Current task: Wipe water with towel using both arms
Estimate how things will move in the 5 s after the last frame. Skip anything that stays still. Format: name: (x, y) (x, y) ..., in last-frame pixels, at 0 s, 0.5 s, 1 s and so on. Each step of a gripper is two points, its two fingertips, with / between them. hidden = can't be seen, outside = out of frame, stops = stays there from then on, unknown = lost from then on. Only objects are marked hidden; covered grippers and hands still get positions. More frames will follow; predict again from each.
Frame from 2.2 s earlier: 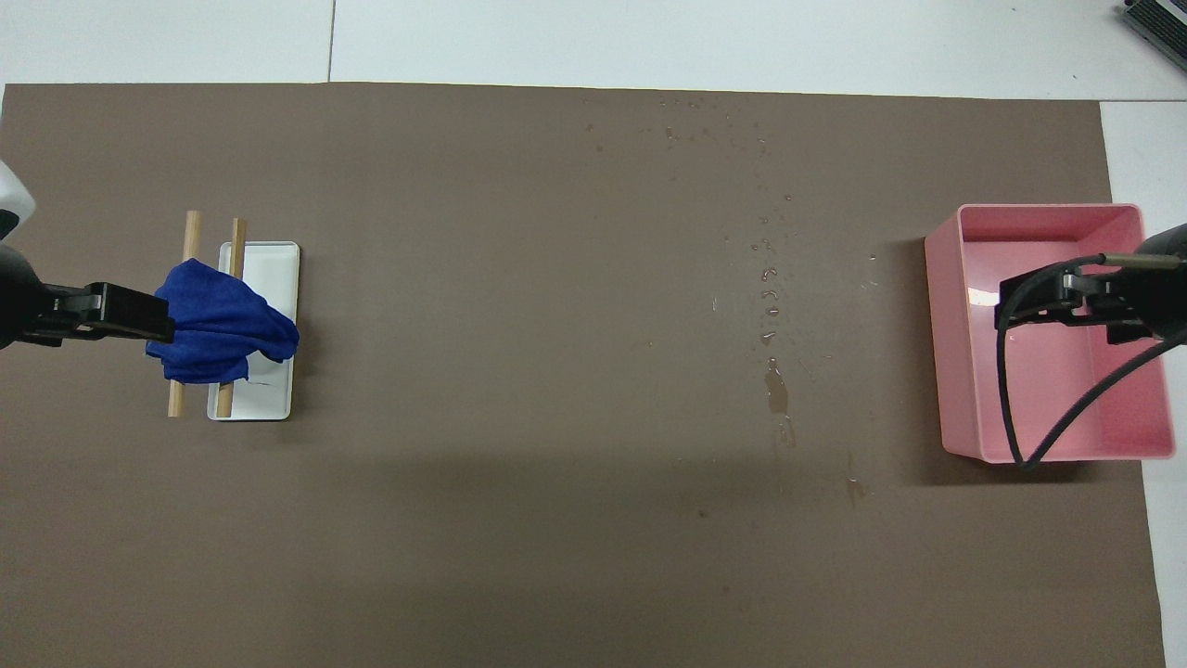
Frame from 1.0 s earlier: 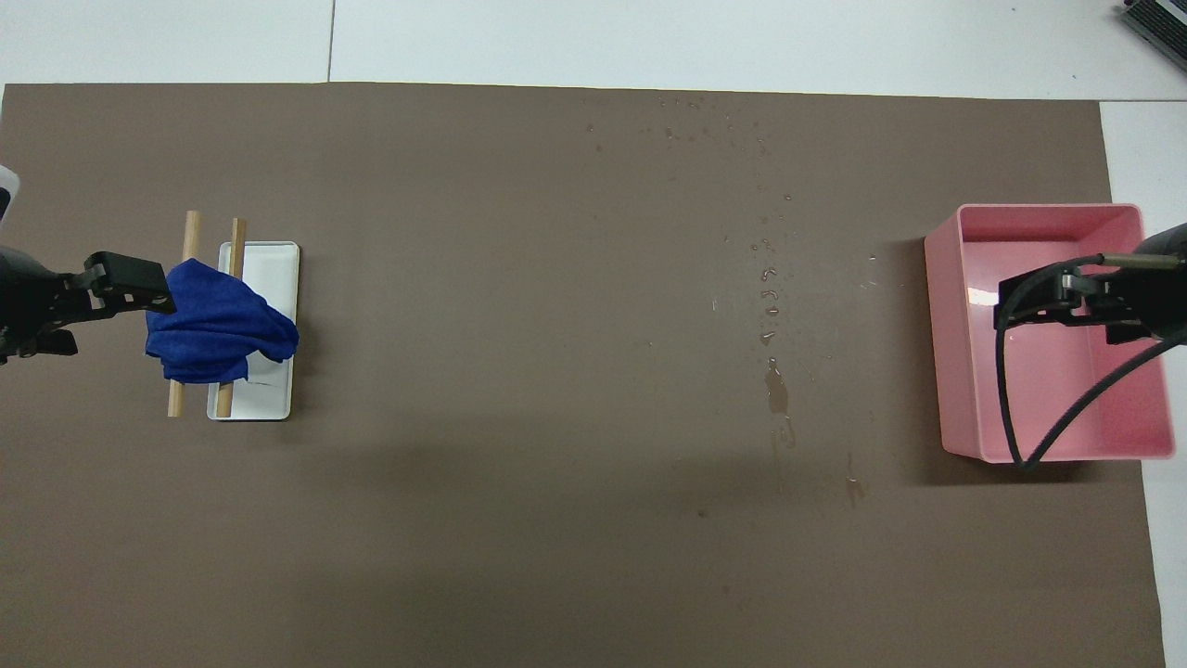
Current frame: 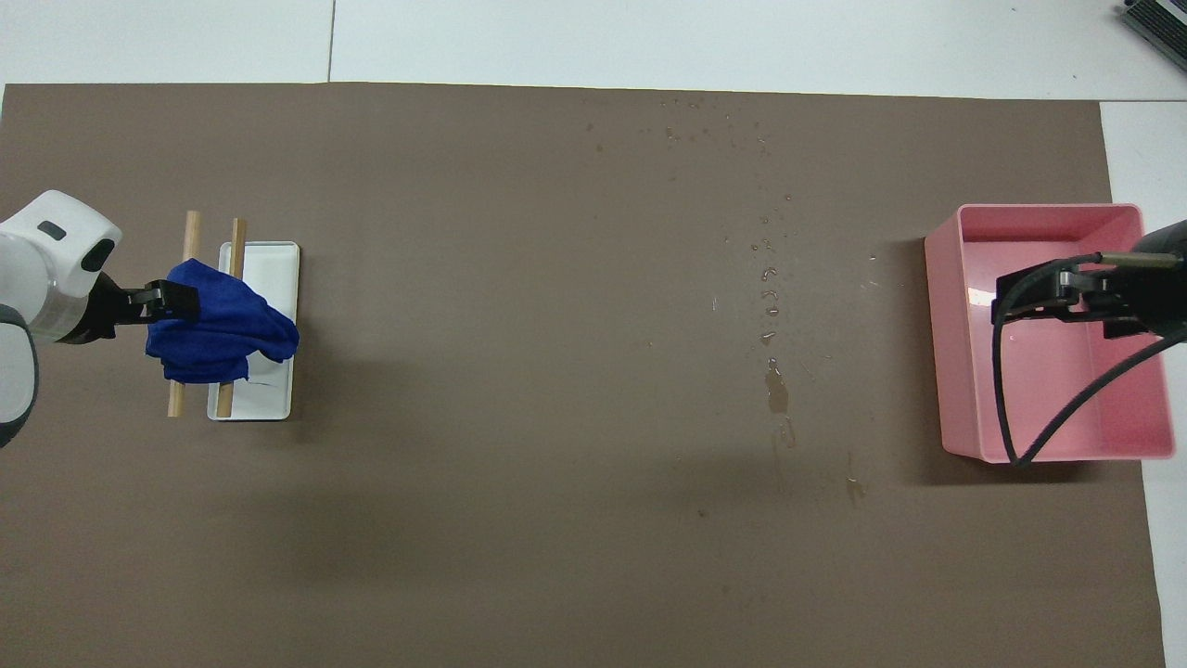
blue towel: (219, 323) (218, 324) (212, 329) (200, 331) (237, 323) (354, 319) (450, 292) (541, 286) (573, 296) stops
left gripper: (198, 299)/(198, 310) (209, 312)/(209, 325) (193, 316)/(193, 327) (179, 306)/(179, 318) (225, 291)/(223, 306) (341, 291)/(336, 309) (429, 274)/(427, 292) (527, 279)/(525, 297) (564, 288)/(562, 306) (570, 289)/(568, 308) (576, 291)/(574, 310)
right gripper: (992, 304)/(992, 317) (992, 304)/(992, 317) (991, 304)/(991, 317) (985, 304)/(985, 317) (924, 297)/(924, 310) (781, 269)/(801, 318) (666, 246)/(709, 356) (598, 249)/(626, 362) (575, 252)/(601, 365) (567, 255)/(589, 353) (557, 259)/(575, 336)

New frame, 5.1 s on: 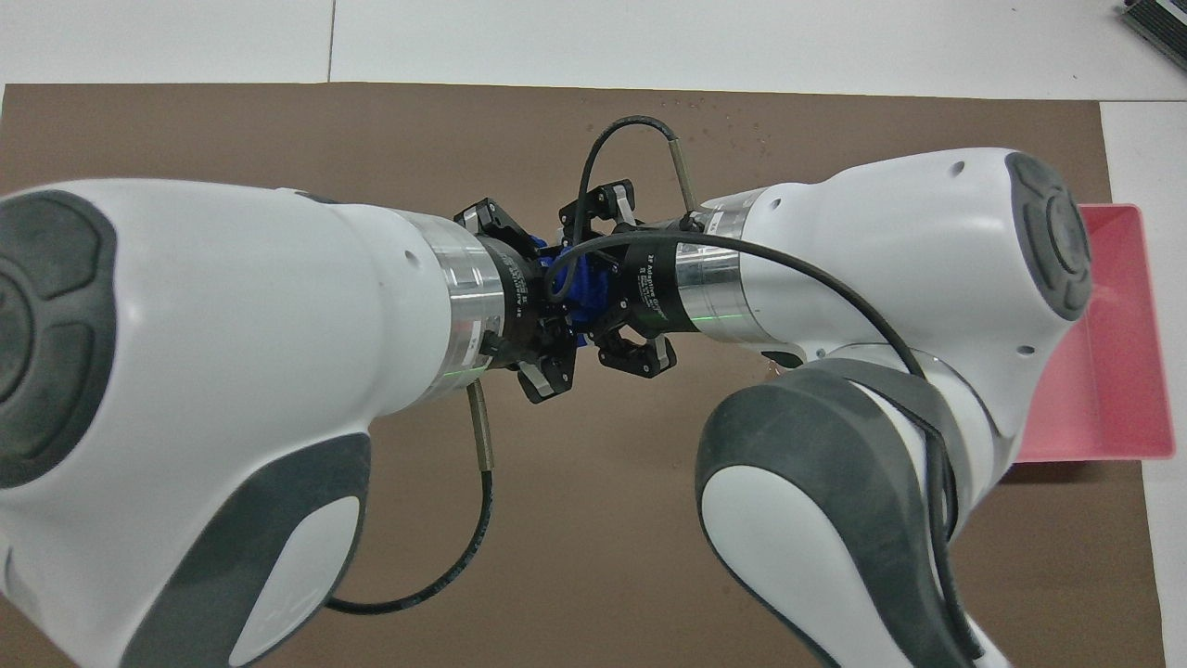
blue towel: (581, 289) (582, 276) (582, 273) (673, 229) (769, 175) (779, 191) (777, 238) (784, 333) (803, 426) (826, 479) (818, 470)
left gripper: (577, 291)/(575, 310) (575, 286)/(573, 308) (522, 241)/(540, 311) (352, 199)/(355, 308) (173, 221)/(126, 324) (125, 256)/(45, 332) (109, 290)/(34, 335) (111, 325)/(111, 336) (119, 318)/(119, 329) (128, 315)/(128, 327) (128, 312)/(128, 324)
right gripper: (556, 260)/(573, 334) (568, 273)/(573, 293) (590, 260)/(594, 280) (695, 211)/(699, 228) (783, 163)/(785, 180) (790, 181)/(792, 197) (788, 231)/(789, 246) (796, 332)/(795, 346) (818, 420)/(817, 435) (841, 469)/(839, 484) (833, 455)/(832, 470)

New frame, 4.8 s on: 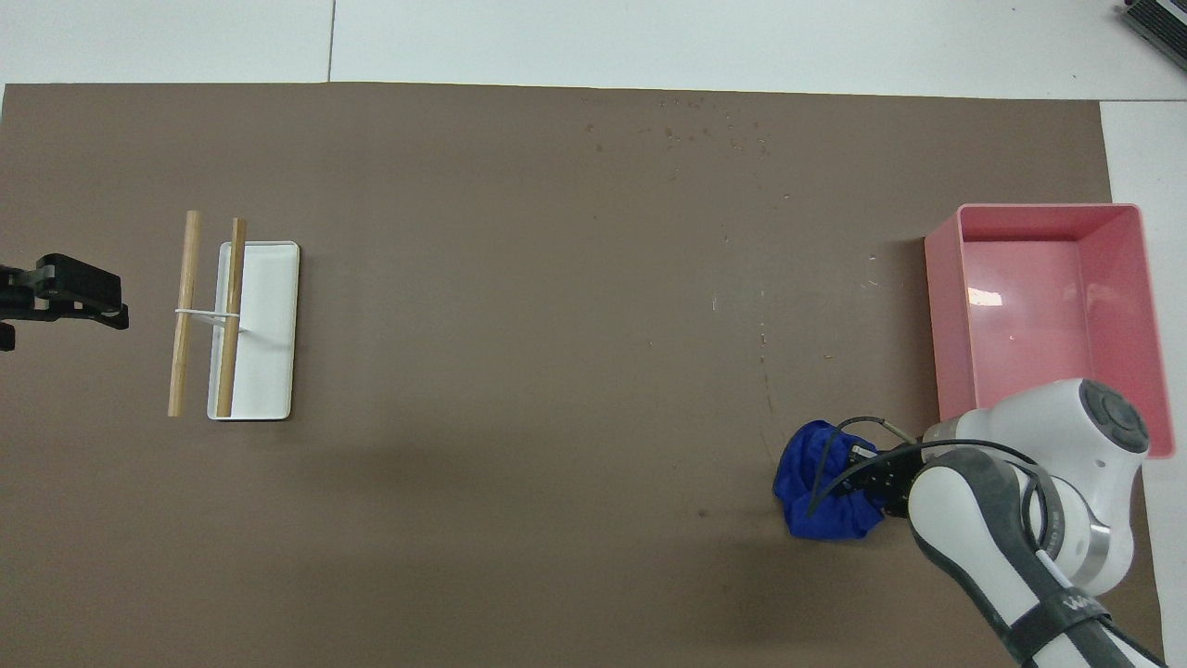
blue towel: (827, 481) (802, 448) (947, 373) (1086, 339) (1082, 354) (1019, 391) (1002, 393) stops
left gripper: (128, 315)/(128, 327) (129, 306)/(129, 317) (162, 308)/(162, 319) (172, 309)/(172, 320) stops
right gripper: (844, 468)/(842, 482) (811, 427)/(813, 442) (956, 346)/(955, 361) (1084, 315)/(1084, 330) (1075, 329)/(1075, 344) (1021, 357)/(1023, 376) (1018, 343)/(1022, 363) (1010, 326)/(1010, 339) (969, 311)/(969, 325) (953, 277)/(953, 292) (961, 297)/(961, 312)

